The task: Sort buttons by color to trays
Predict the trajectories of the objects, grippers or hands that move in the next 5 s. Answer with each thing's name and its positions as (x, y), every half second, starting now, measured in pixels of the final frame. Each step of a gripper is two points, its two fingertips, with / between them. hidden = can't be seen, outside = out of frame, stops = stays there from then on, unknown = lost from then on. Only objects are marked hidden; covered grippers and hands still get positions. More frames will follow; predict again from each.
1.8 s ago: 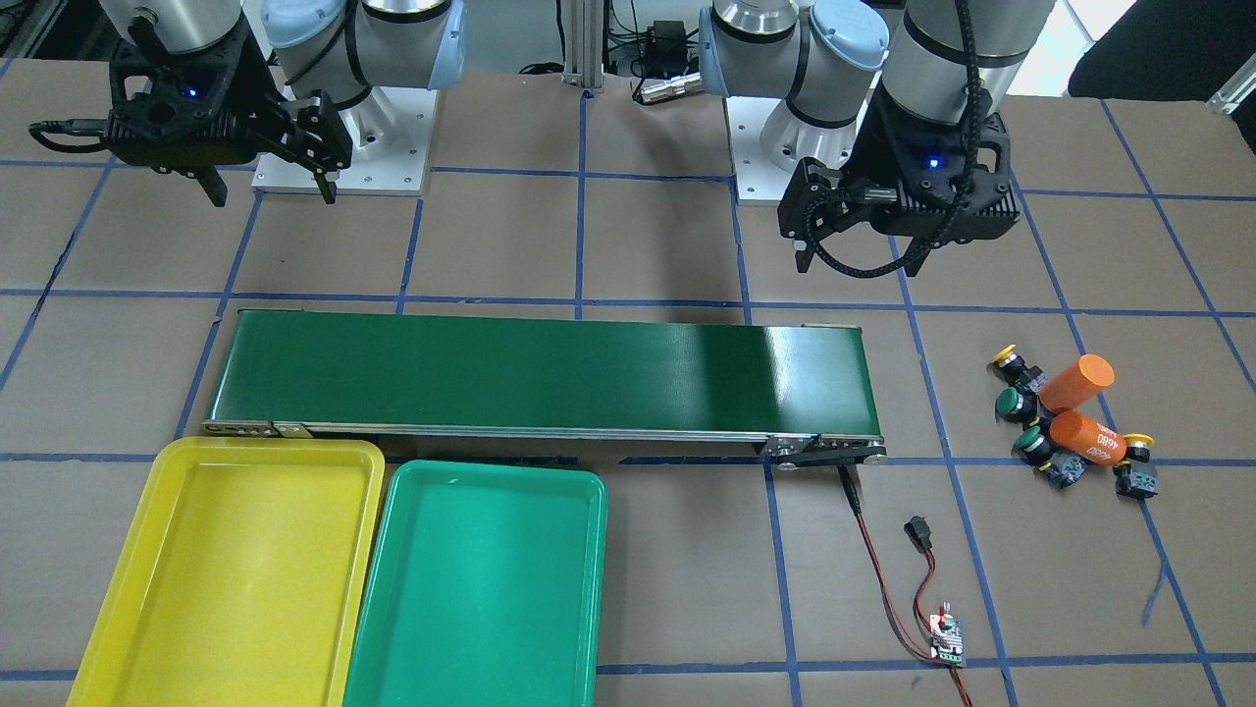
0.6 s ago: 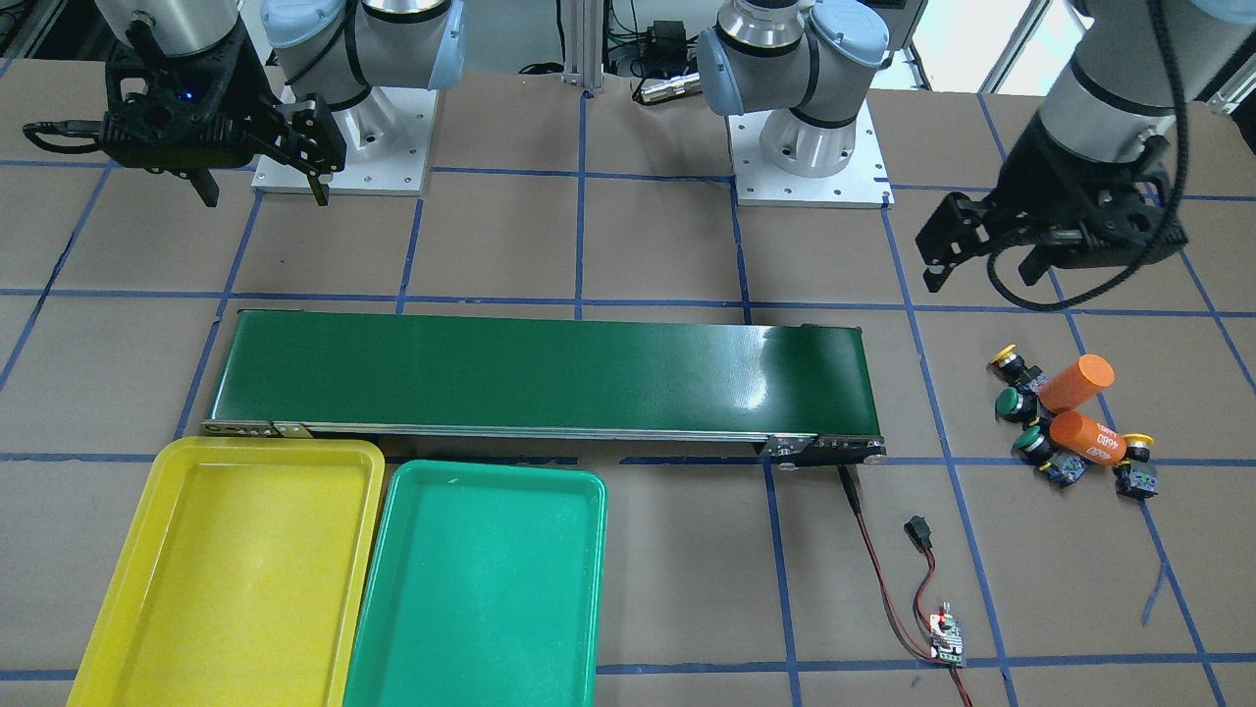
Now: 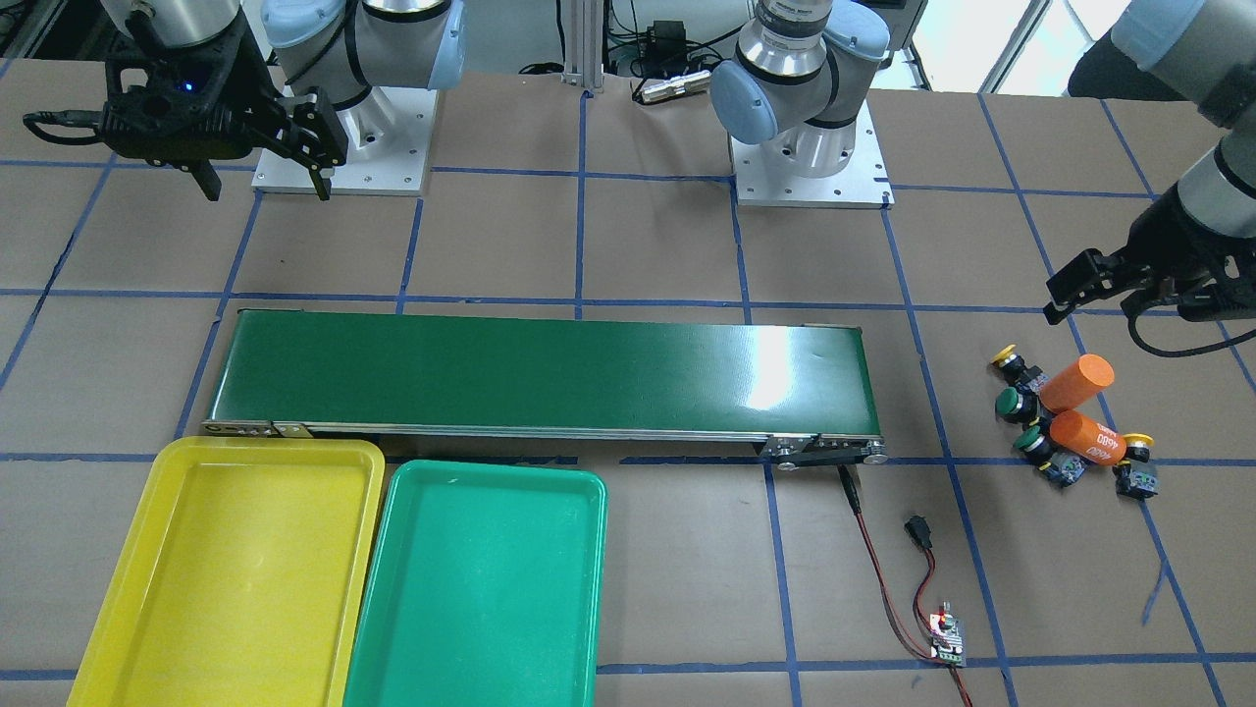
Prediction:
plain orange cylinder: (1077, 381) (1077, 381) (1078, 381) (1080, 383) (1073, 385) (996, 383) (920, 382) (846, 380) (824, 366) (805, 361) (789, 361)
robot's left gripper: (1120, 315)/(1049, 319) (1130, 351)/(1066, 350) (1116, 373)/(1055, 372) (1098, 382)/(1050, 379) (1098, 383)/(1063, 380) (1034, 374)/(996, 369) (928, 372)/(889, 368) (865, 378)/(827, 371) (840, 361)/(804, 354) (846, 341)/(791, 331) (889, 320)/(815, 309)

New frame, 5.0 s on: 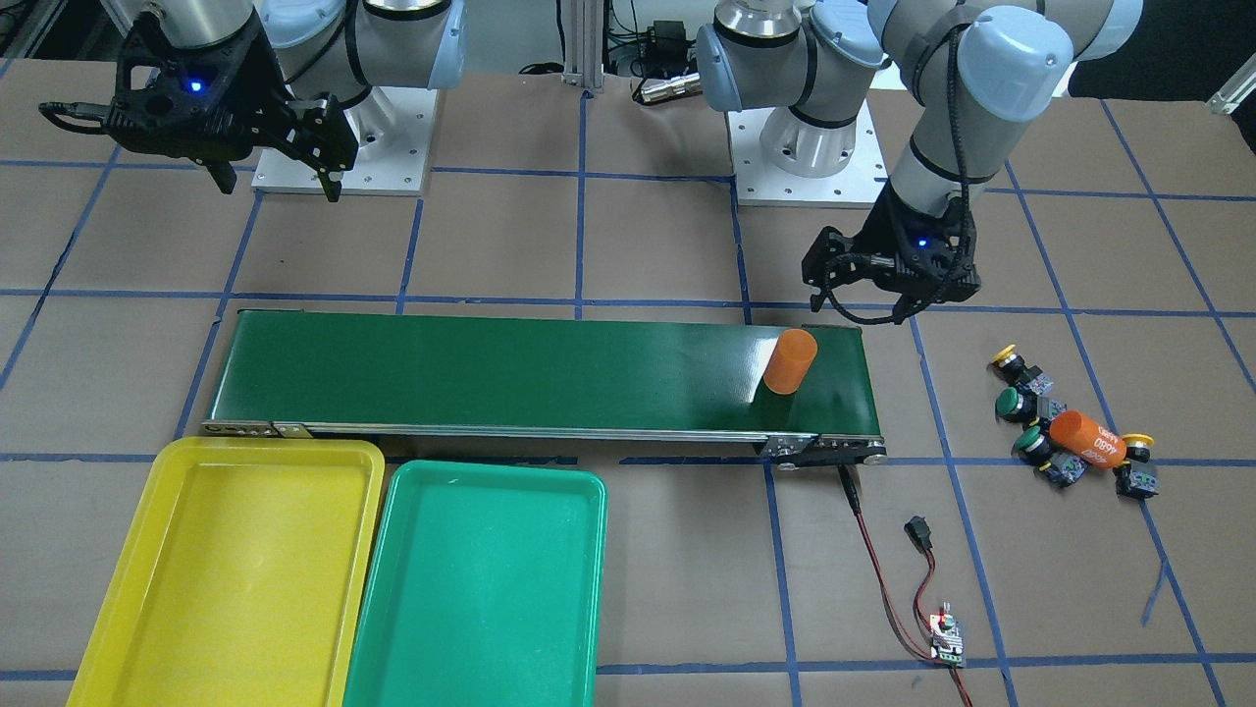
plain orange cylinder: (789, 361) (775, 361) (761, 360) (747, 359) (732, 359) (718, 359) (704, 359) (690, 359) (676, 359) (662, 358) (648, 358)
yellow push button: (1136, 467) (1136, 467) (1136, 467) (1136, 467) (1136, 467) (1136, 467) (1137, 467) (1140, 467) (1098, 450) (1011, 416) (923, 382)
robot's left gripper: (889, 320)/(815, 309) (989, 337)/(917, 331) (1037, 385)/(964, 370) (1076, 437)/(1004, 411) (1170, 462)/(1095, 443) (1194, 454)/(1124, 438) (1179, 449)/(1115, 431) (1152, 451)/(1113, 439) (1171, 448)/(1141, 439) (1153, 441)/(1120, 424) (1007, 405)/(986, 378)

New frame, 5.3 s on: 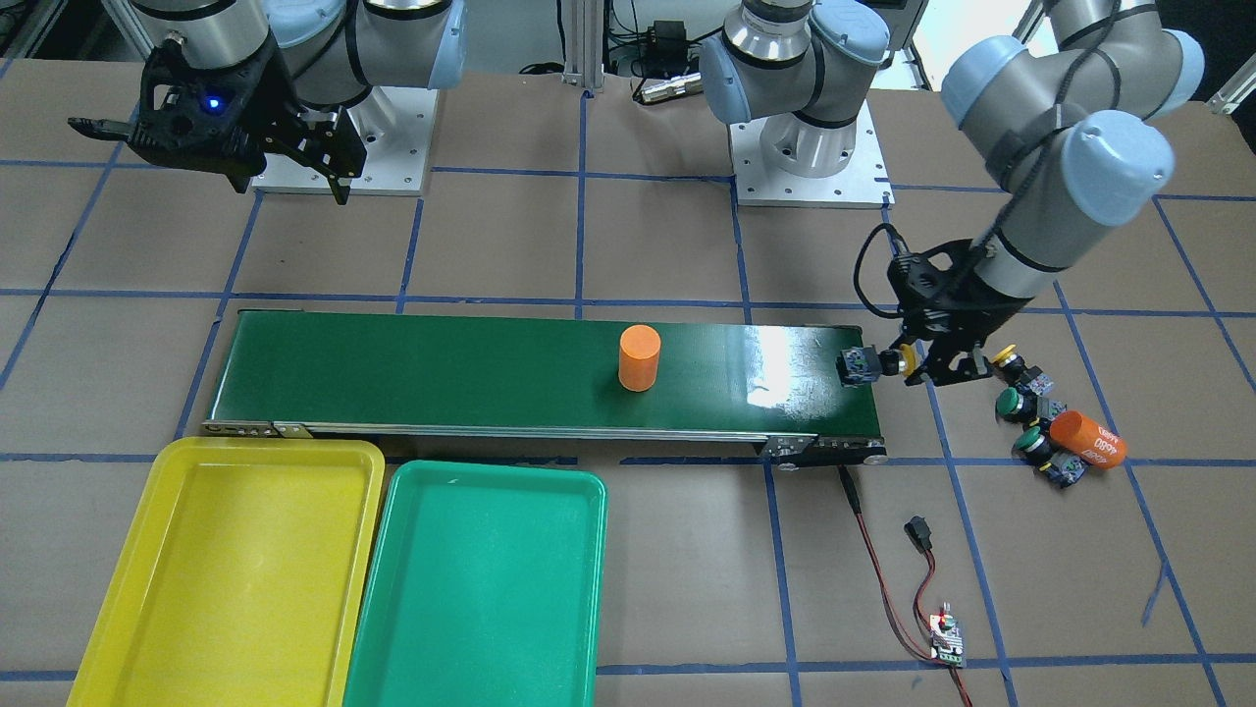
plain orange cylinder: (640, 357) (625, 357) (609, 357) (593, 356) (578, 356) (563, 355) (549, 355) (532, 355) (515, 355) (501, 354) (486, 353)
orange cylinder with white print: (1087, 438) (1087, 438) (1087, 438) (1087, 438) (1087, 438) (1087, 438) (1084, 436) (1068, 428) (1051, 419) (919, 404) (811, 389)
yellow push button: (875, 363) (814, 372) (768, 377) (753, 377) (738, 377) (724, 377) (710, 377) (695, 377) (680, 377) (664, 376) (650, 375)
green push button: (1050, 458) (1050, 458) (1050, 458) (1050, 458) (1050, 458) (1050, 458) (1050, 460) (1050, 471) (1050, 482) stops
robot's left gripper: (908, 381)/(894, 352) (820, 376)/(813, 349) (804, 386)/(794, 339) (889, 400)/(862, 345) (1068, 438)/(1030, 384) (1117, 464)/(1091, 414) (1095, 471)/(1075, 425) (1089, 467)/(1075, 436) (1066, 440)/(1053, 407) (923, 409)/(912, 375) (801, 402)/(794, 369)

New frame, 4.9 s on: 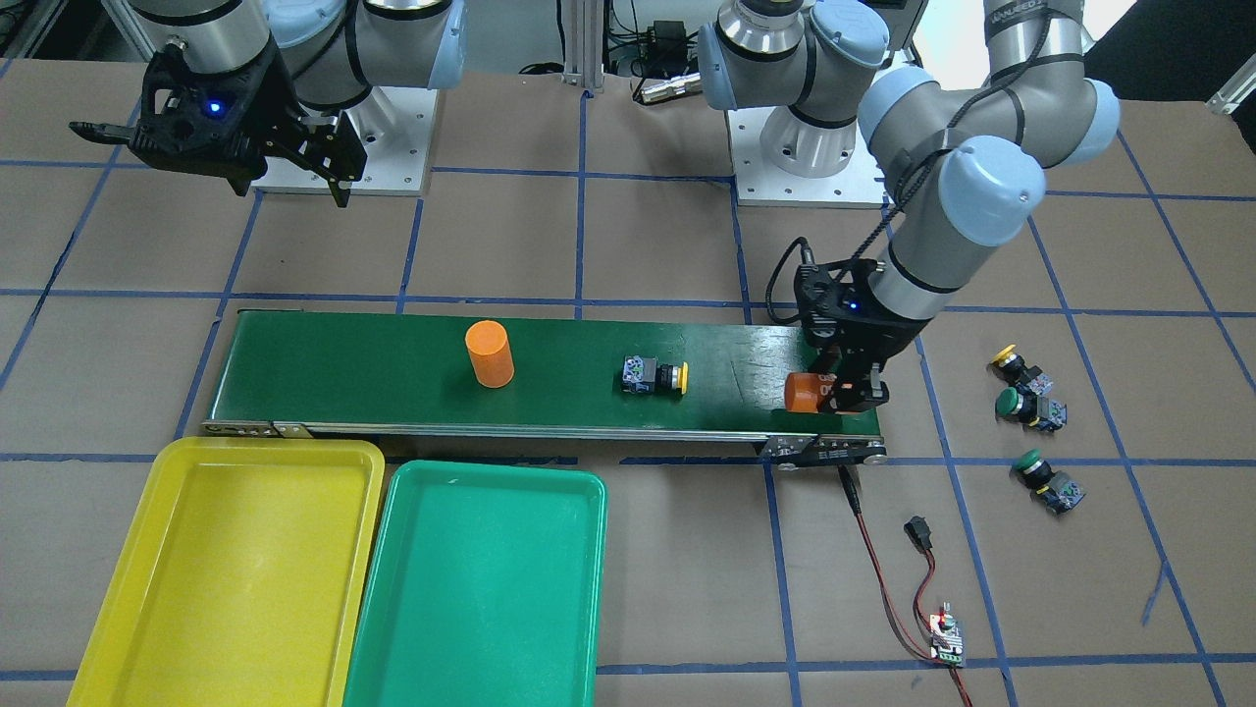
plain orange cylinder: (491, 353) (475, 353) (459, 352) (444, 352) (428, 352) (412, 352) (398, 351) (384, 350) (370, 350) (356, 350) (341, 349)
orange cylinder with white print: (820, 393) (786, 381) (751, 369) (727, 365) (714, 369) (701, 373) (686, 372) (672, 371) (658, 369) (645, 368) (632, 367)
yellow push button: (653, 375) (639, 375) (625, 375) (611, 375) (596, 374) (581, 373) (567, 373) (553, 373) (538, 373) (525, 372) (512, 371)
green push button: (1050, 483) (1050, 483) (1050, 483) (1050, 483) (1050, 483) (1050, 483) (1051, 481) (1053, 479) (1054, 477) (944, 436) (846, 401)
robot's left gripper: (827, 408)/(818, 375) (763, 383)/(755, 351) (768, 379)/(750, 328) (897, 392)/(855, 341) (1020, 419)/(959, 372) (1095, 485)/(1055, 427) (1076, 510)/(1069, 453) (1059, 520)/(1056, 471) (1061, 512)/(1057, 481) (982, 471)/(973, 437) (841, 427)/(829, 394)
robot's right gripper: (340, 200)/(247, 190) (340, 200)/(247, 190) (340, 199)/(248, 190) (342, 199)/(250, 187) (329, 204)/(258, 164) (320, 213)/(272, 157) (320, 221)/(279, 161) (337, 236)/(305, 174) (363, 250)/(340, 186) (398, 269)/(378, 203) (412, 326)/(395, 259)

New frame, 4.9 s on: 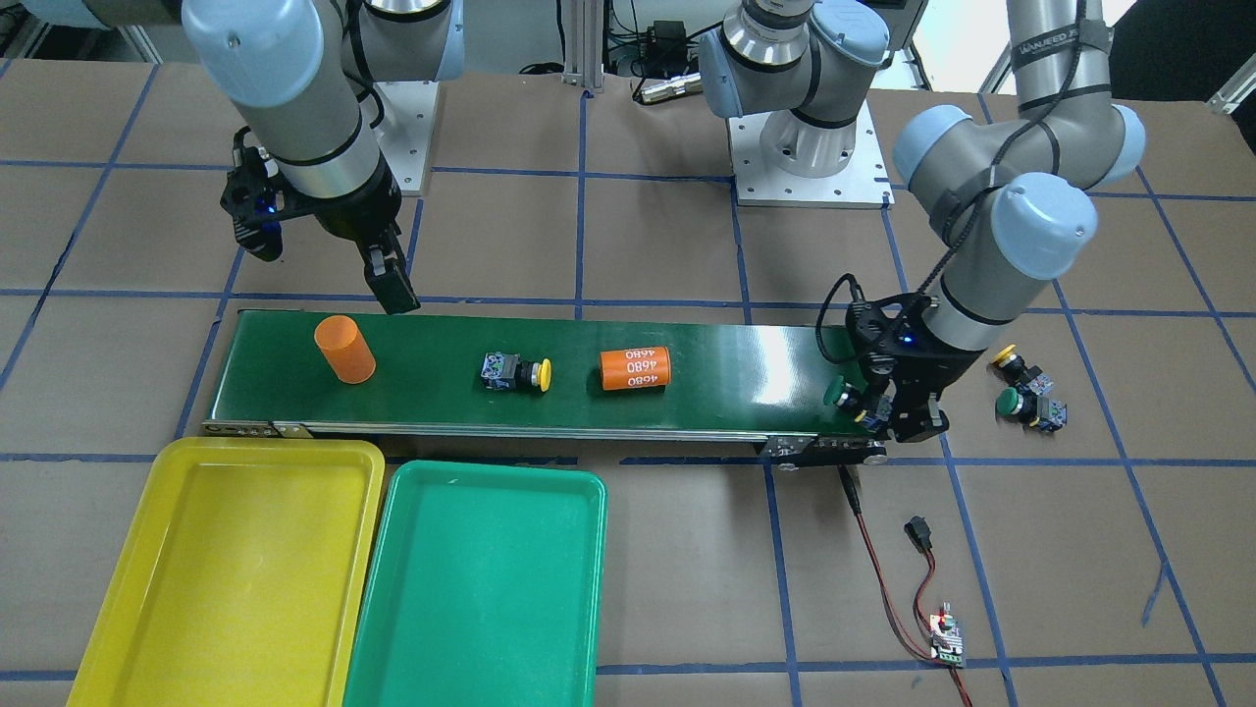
plain orange cylinder: (345, 350) (330, 349) (316, 348) (300, 348) (285, 347) (271, 346) (255, 346) (241, 345) (228, 344) (214, 356) (200, 370)
orange cylinder with white print: (636, 367) (622, 367) (608, 367) (593, 367) (578, 367) (565, 367) (551, 366) (536, 365) (521, 365) (507, 365) (492, 364)
yellow push button: (516, 371) (502, 371) (488, 371) (474, 371) (461, 367) (449, 355) (434, 354) (369, 392) (274, 451) (261, 478) (252, 504)
green push button: (861, 405) (807, 390) (752, 376) (717, 369) (703, 369) (690, 368) (677, 367) (663, 367) (648, 367) (634, 366) (620, 366)
green push button: (1030, 409) (1030, 409) (1030, 409) (1030, 409) (1030, 409) (1030, 409) (1030, 409) (1027, 414) (1023, 424) (926, 403) (825, 381)
robot's left gripper: (876, 436)/(864, 403) (773, 402)/(762, 370) (773, 393)/(748, 343) (928, 410)/(876, 360) (1038, 420)/(994, 369) (1019, 438)/(998, 391) (1016, 442)/(997, 395) (1013, 438)/(999, 404) (1004, 440)/(996, 419) (919, 445)/(912, 422) (779, 400)/(773, 379)
robot's right gripper: (409, 305)/(391, 238) (421, 357)/(407, 289) (437, 379)/(428, 311) (456, 385)/(449, 317) (458, 376)/(450, 311) (454, 369)/(445, 313) (447, 363)/(441, 334) (398, 390)/(392, 360) (290, 462)/(283, 430) (248, 512)/(241, 480) (247, 523)/(236, 467)

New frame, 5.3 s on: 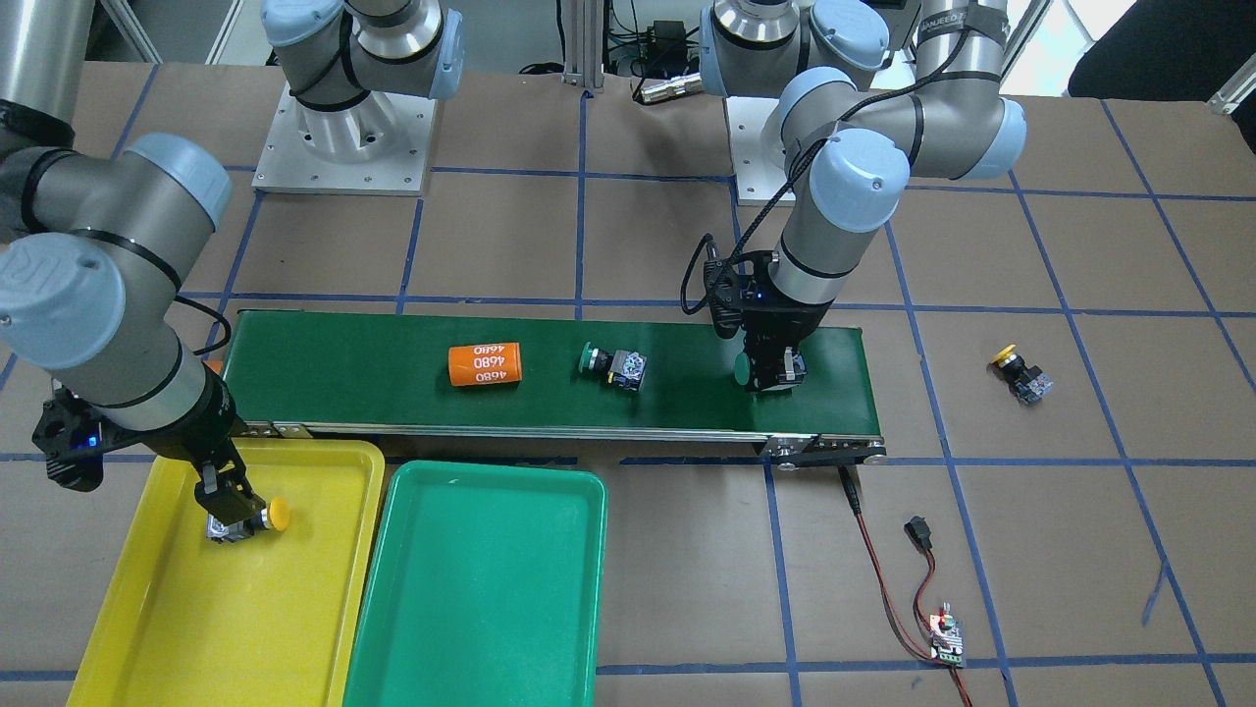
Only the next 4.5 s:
orange cylinder with white print: (485, 363) (470, 363) (454, 363) (439, 362) (424, 361) (410, 361) (395, 361) (379, 361) (363, 361) (346, 361)
green push button: (612, 365) (598, 365) (584, 365) (570, 364) (556, 363) (541, 364) (526, 365) (511, 366) (496, 368) (481, 371)
green push button: (769, 369) (750, 372) (731, 375) (717, 375) (703, 375) (688, 375) (673, 375) (659, 375) (644, 374) (630, 373)
yellow push button: (1023, 375) (1023, 375) (1023, 375) (1023, 375) (1023, 375) (1014, 379) (998, 385) (954, 388) (857, 387) (760, 385)
robot's left gripper: (752, 388)/(746, 366) (795, 400)/(769, 353) (956, 389)/(921, 343) (1026, 366)/(1005, 316) (1028, 381)/(1026, 335) (1025, 402)/(1025, 366) (1036, 406)/(1033, 381) (956, 423)/(948, 393) (799, 411)/(788, 379) (767, 395)/(751, 351)
robot's right gripper: (256, 507)/(239, 435) (329, 408)/(314, 336) (407, 358)/(390, 290) (415, 336)/(402, 267) (432, 332)/(427, 263) (457, 353)/(451, 286) (484, 375)/(476, 309) (491, 390)/(483, 325) (491, 394)/(482, 332) (488, 384)/(481, 356)

